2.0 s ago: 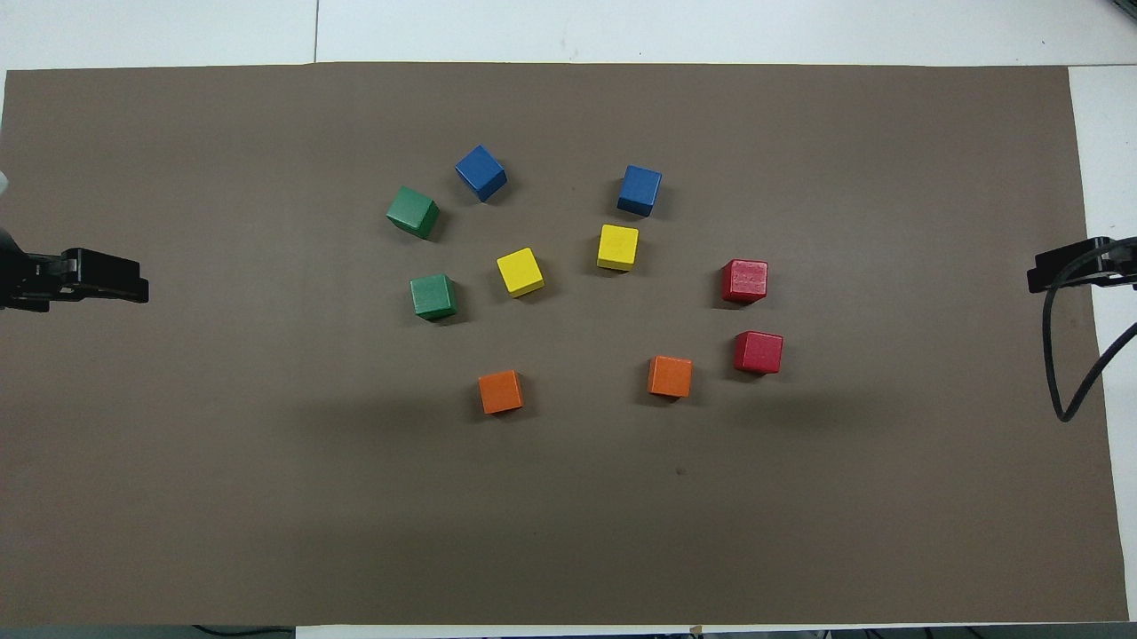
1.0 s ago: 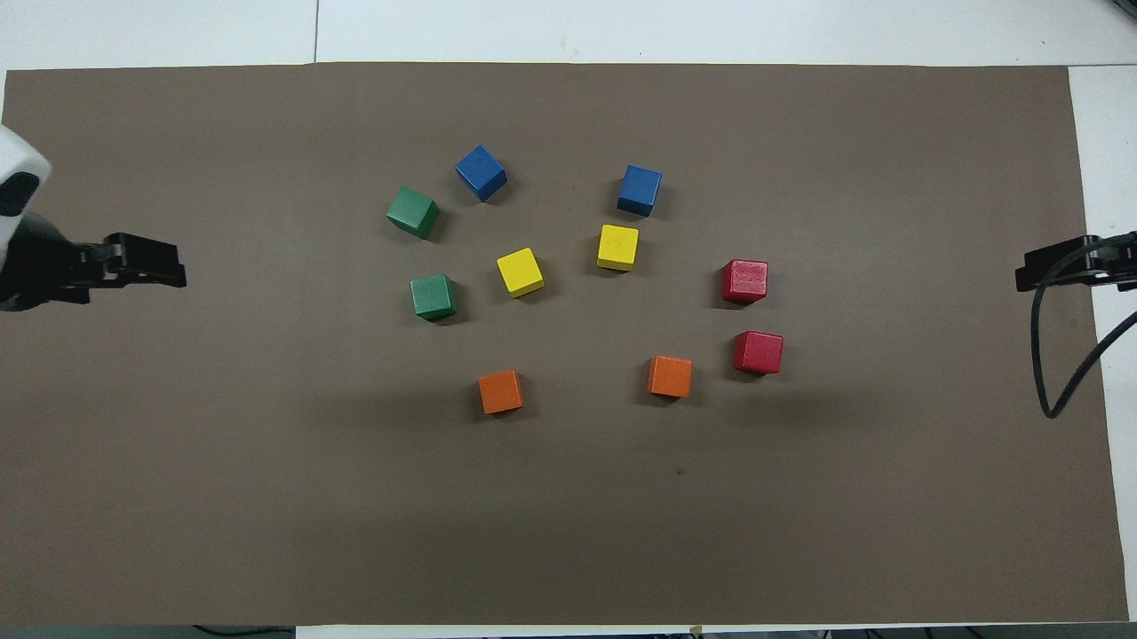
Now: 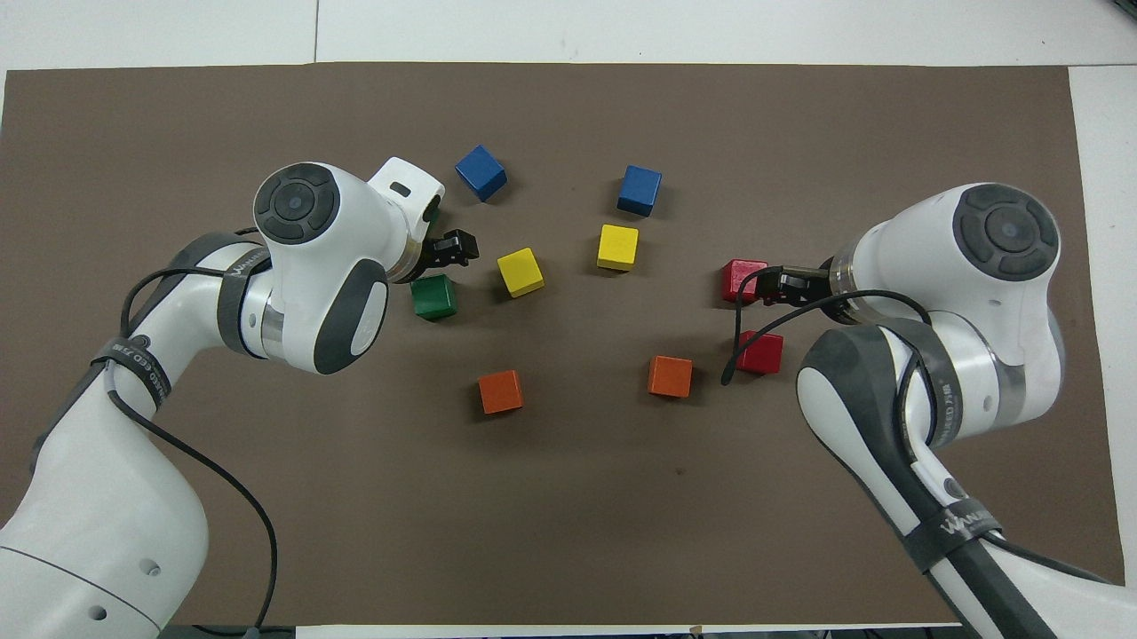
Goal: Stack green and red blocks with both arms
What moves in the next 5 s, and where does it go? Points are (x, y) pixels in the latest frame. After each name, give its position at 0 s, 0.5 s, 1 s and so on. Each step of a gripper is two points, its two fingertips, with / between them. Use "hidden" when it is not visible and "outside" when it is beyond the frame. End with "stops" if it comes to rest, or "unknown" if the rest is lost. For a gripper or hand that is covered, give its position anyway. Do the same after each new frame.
green block: (432, 296) (432, 296) (435, 300) (427, 293) (418, 286) (234, 267) (132, 283) (151, 288) stops
red block: (759, 351) (759, 351) (759, 351) (758, 352) (757, 353) (803, 316) (894, 288) (934, 292) (929, 297) stops
robot's left gripper: (460, 255)/(400, 271) (460, 261)/(401, 276) (474, 280)/(414, 295) (457, 291)/(422, 298) (439, 278)/(405, 286) (267, 247)/(229, 256) (154, 276)/(116, 282) (175, 285)/(139, 289) (177, 287)/(142, 289) (185, 285)/(124, 284) (190, 227)/(123, 234)
robot's right gripper: (839, 311)/(770, 297) (801, 329)/(737, 311) (796, 347)/(735, 328) (796, 357)/(735, 338) (784, 360)/(734, 347) (807, 325)/(771, 321) (917, 288)/(879, 288) (956, 291)/(918, 291) (951, 297)/(914, 296) (946, 300)/(910, 301) (944, 302)/(909, 304)

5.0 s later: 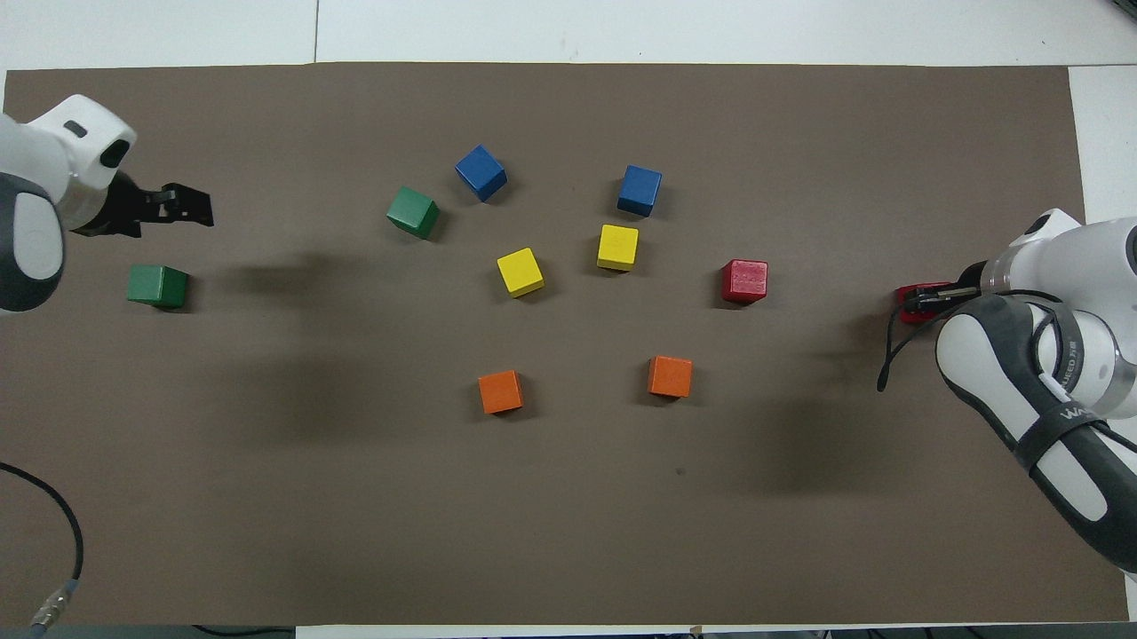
green block: (412, 213) (412, 213) (412, 213) (412, 213) (412, 213) (412, 213) (412, 215) (377, 201) (212, 186) (71, 233) (97, 266)
robot's left gripper: (204, 217)/(136, 228) (336, 197)/(275, 227) (406, 186)/(346, 203) (435, 199)/(375, 197) (440, 201)/(382, 191) (444, 209)/(388, 198) (431, 215)/(399, 207) (403, 191)/(368, 186) (235, 179)/(194, 178) (100, 231)/(59, 225) (125, 265)/(87, 260)
robot's right gripper: (944, 302)/(909, 304) (962, 298)/(901, 302) (977, 267)/(909, 273) (852, 243)/(778, 241) (792, 268)/(725, 257) (795, 282)/(732, 267) (790, 281)/(728, 266) (781, 280)/(720, 265) (780, 282)/(719, 268) (769, 282)/(726, 272) (771, 273)/(732, 265)

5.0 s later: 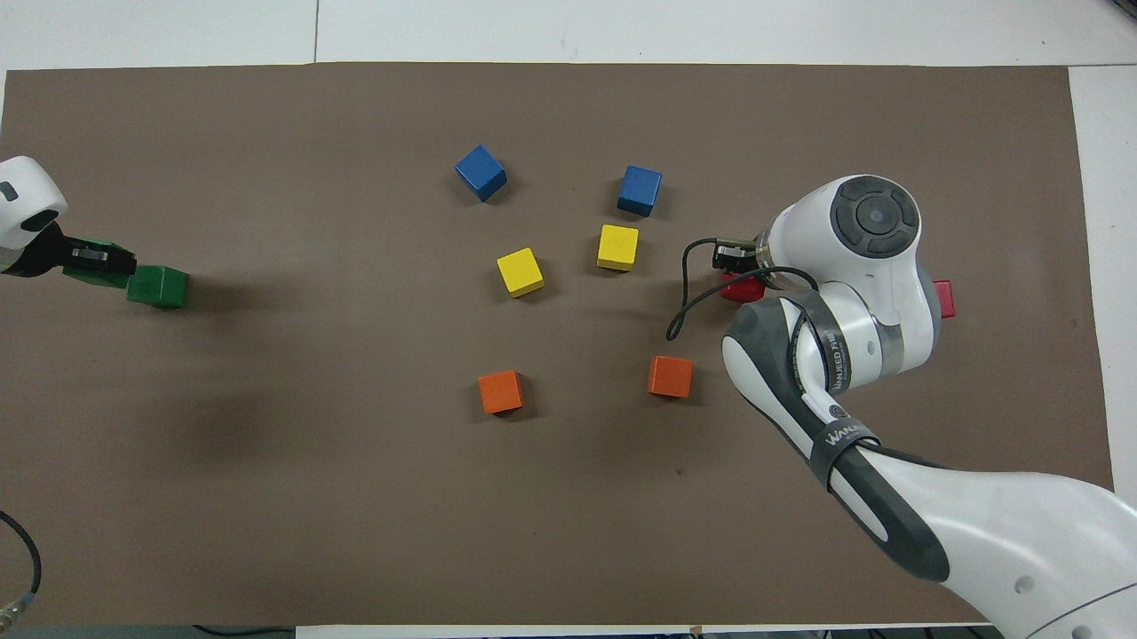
green block: (96, 266) (112, 272) (122, 275) stops
red block: (744, 280) (744, 280) (744, 280) (744, 280) (743, 280) (761, 273) (817, 256) (914, 258) (949, 274) (949, 289) (954, 296)
robot's left gripper: (125, 265)/(87, 260) (142, 274)/(105, 270) (147, 273)/(110, 269) (150, 273)/(113, 270) (152, 275)/(113, 271) (162, 274)/(98, 267) (128, 231)/(56, 223) (107, 234)/(23, 237) (113, 260)/(23, 268) (128, 278)/(36, 283) (133, 296)/(40, 300)
robot's right gripper: (769, 274)/(730, 266) (824, 256)/(776, 248) (793, 259)/(733, 246) (780, 269)/(722, 257) (769, 278)/(718, 267) (761, 280)/(725, 273) (843, 249)/(803, 246) (955, 247)/(914, 248) (968, 273)/(928, 274) (965, 283)/(926, 284) (974, 293)/(935, 294)

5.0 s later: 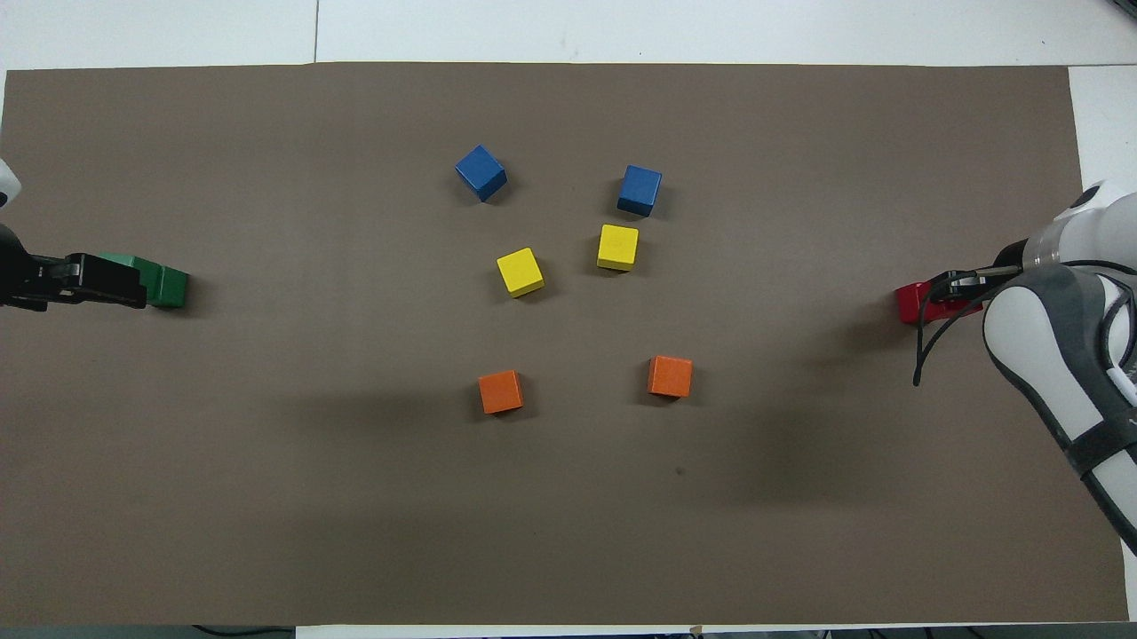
robot's right gripper: (974, 293)/(935, 295) (973, 296)/(935, 297) (973, 301)/(934, 302) (973, 301)/(934, 305) (974, 300)/(933, 304) (991, 298)/(925, 304) (1041, 272)/(966, 278) (1120, 306)/(1026, 305) (1094, 286)/(1002, 285) stops

